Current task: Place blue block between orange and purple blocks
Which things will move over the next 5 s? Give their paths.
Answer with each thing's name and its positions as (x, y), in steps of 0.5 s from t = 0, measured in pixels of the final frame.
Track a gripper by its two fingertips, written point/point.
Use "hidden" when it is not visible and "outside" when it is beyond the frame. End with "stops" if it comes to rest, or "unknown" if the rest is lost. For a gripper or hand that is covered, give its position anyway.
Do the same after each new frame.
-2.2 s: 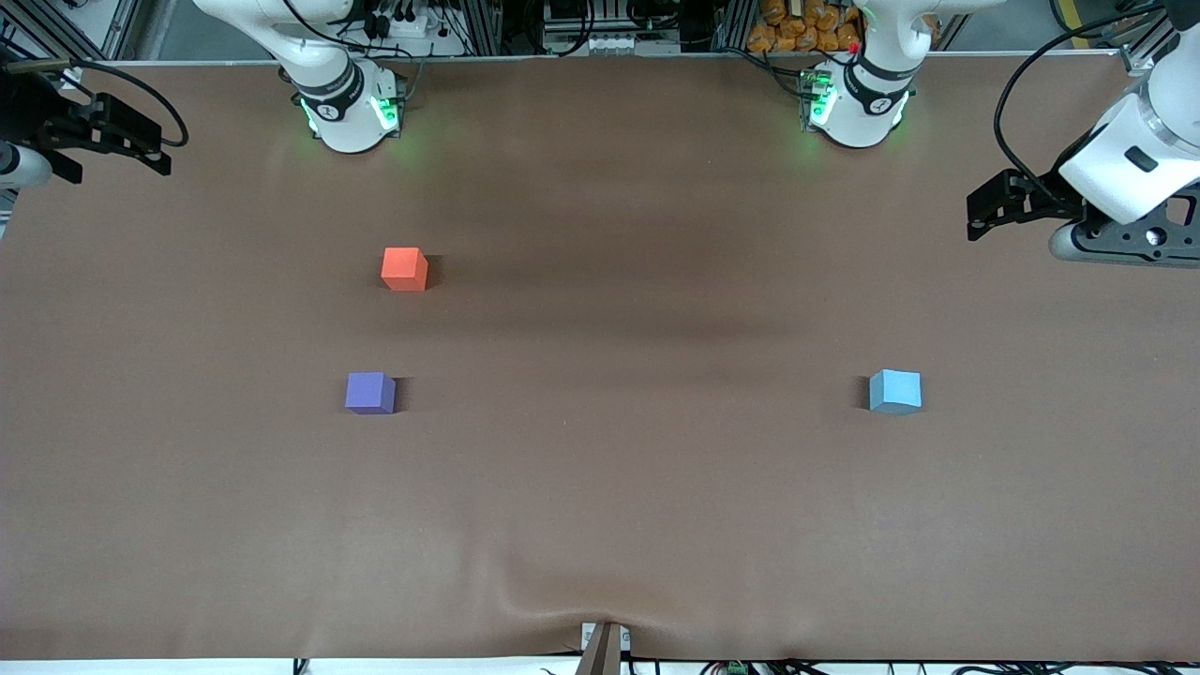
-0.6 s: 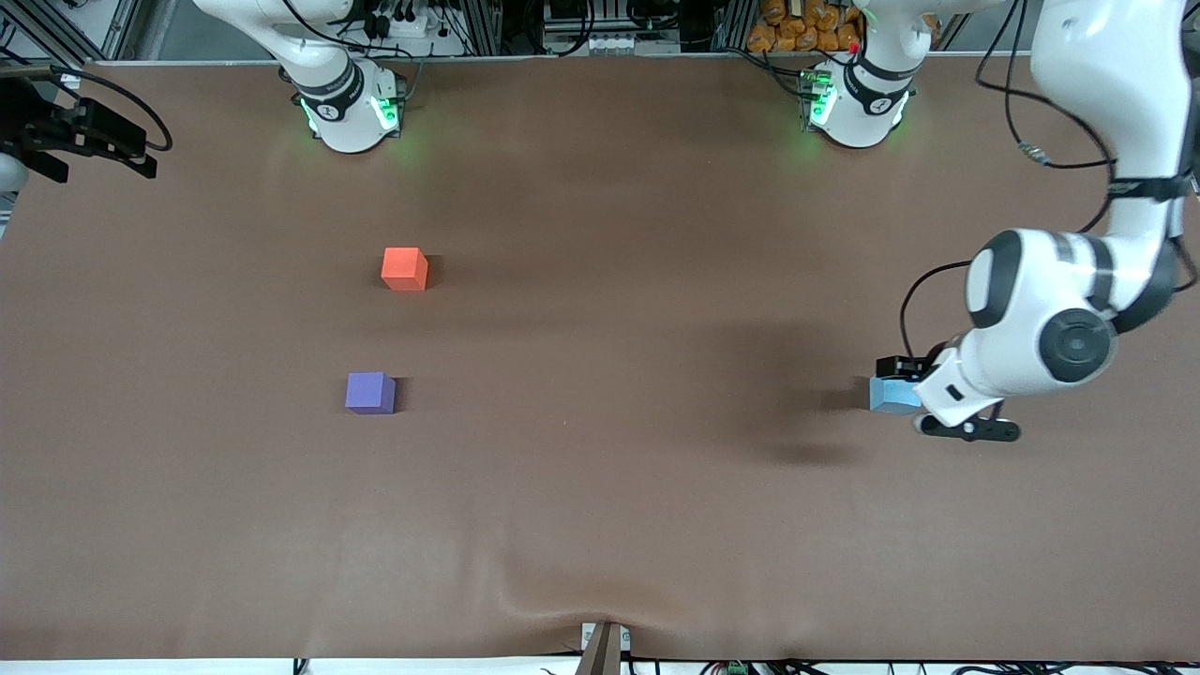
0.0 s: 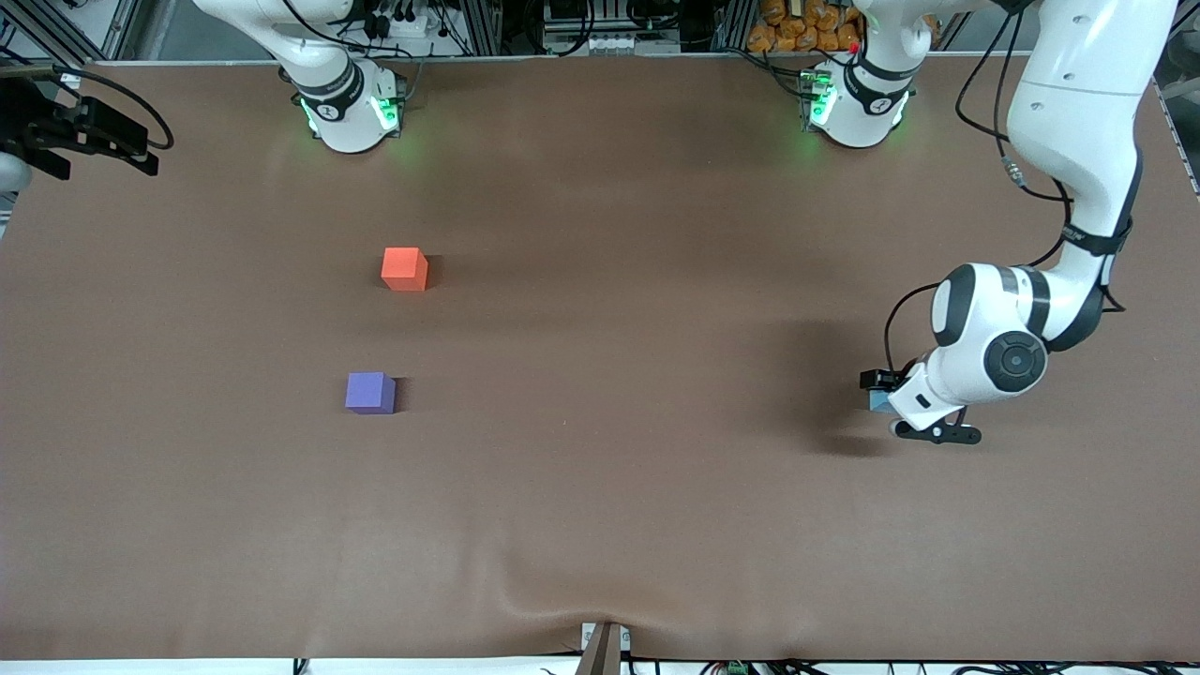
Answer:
light blue block: (894, 392) (895, 393) (881, 397) (818, 379) hidden hidden hidden hidden hidden (576, 311) (576, 311)
robot's left gripper: (870, 385)/(920, 389) (867, 396)/(910, 399) (876, 412)/(911, 415) (768, 365)/(805, 366) (603, 304)/(636, 299) (562, 312)/(593, 309) (546, 315)/(597, 310) (672, 365)/(732, 352) (810, 414)/(873, 414) (903, 444)/(968, 454) (895, 404)/(957, 416)
robot's right gripper: (71, 171)/(153, 167) (72, 171)/(153, 167) (72, 171)/(154, 167) (73, 170)/(155, 166) (74, 170)/(156, 166) (83, 181)/(163, 177) (146, 242)/(217, 236) (298, 246)/(361, 244) (452, 263)/(508, 265) (538, 276)/(588, 278) (542, 305)/(589, 305)

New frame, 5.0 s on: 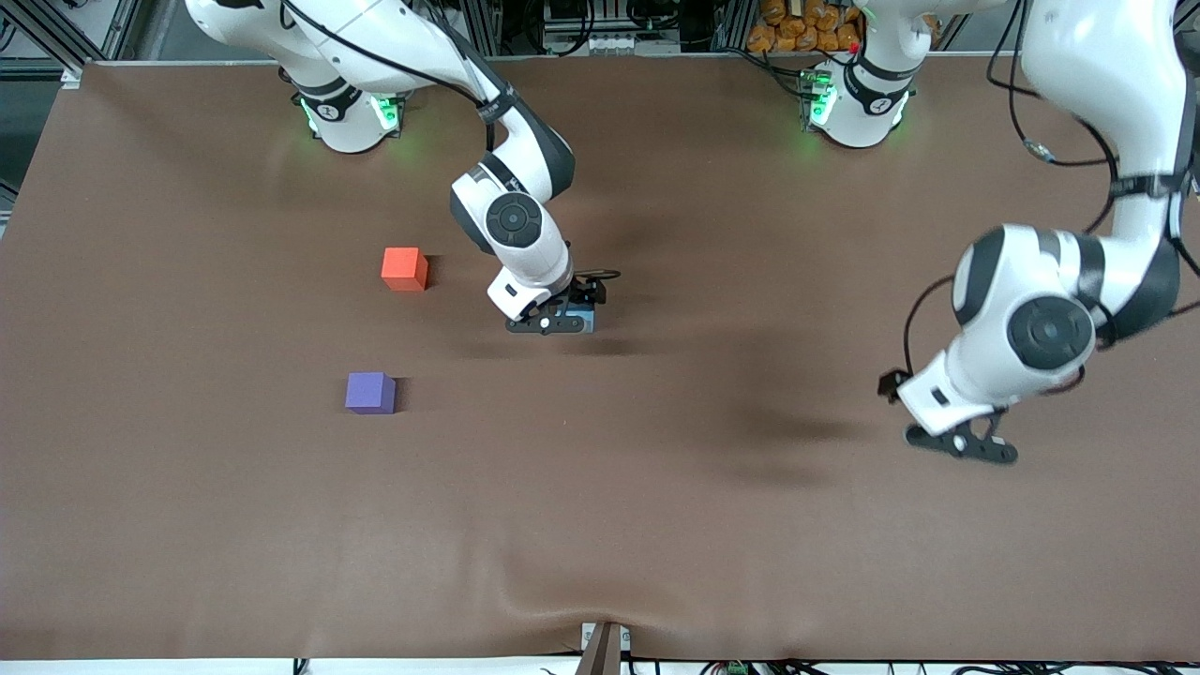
light blue block: (576, 311) (553, 312) (506, 311) (401, 309) (393, 325) (391, 328) stops
robot's left gripper: (894, 400)/(956, 412) (915, 303)/(985, 314) (984, 242)/(1063, 253) (999, 227)/(1081, 239) (989, 222)/(1072, 236) (1002, 217)/(1084, 227) (1002, 217)/(1084, 227) (998, 216)/(1080, 227) (1002, 224)/(1084, 237) stops
robot's right gripper: (542, 306)/(590, 306) (554, 309)/(595, 308) (487, 298)/(521, 296) (377, 311)/(408, 310) (377, 319)/(406, 318) (365, 330)/(393, 329) (368, 331)/(397, 331) (335, 314)/(386, 312) (207, 296)/(272, 292) (121, 244)/(195, 240) (106, 227)/(183, 220)

